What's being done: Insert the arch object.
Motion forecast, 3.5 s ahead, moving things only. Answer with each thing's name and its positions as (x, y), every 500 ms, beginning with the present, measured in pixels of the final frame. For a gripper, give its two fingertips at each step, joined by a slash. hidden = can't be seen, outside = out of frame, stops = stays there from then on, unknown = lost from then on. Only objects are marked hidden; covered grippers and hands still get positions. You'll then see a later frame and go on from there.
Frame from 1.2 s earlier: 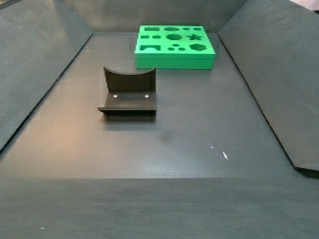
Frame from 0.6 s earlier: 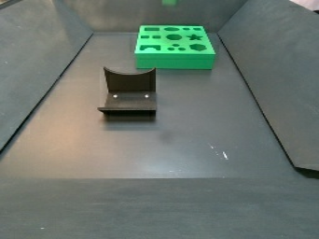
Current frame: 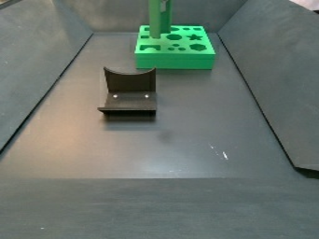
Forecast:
green arch peg: (160, 15) (160, 22) (160, 27) (159, 27) (154, 28) (151, 31) (150, 31) (152, 32)
robot gripper: (163, 11)/(158, 9) (162, 18)/(158, 16) (161, 24)/(159, 21) (159, 24)/(159, 21) (154, 25)/(154, 22) (151, 28)/(151, 25) (150, 28)/(149, 25) (153, 29)/(152, 26)

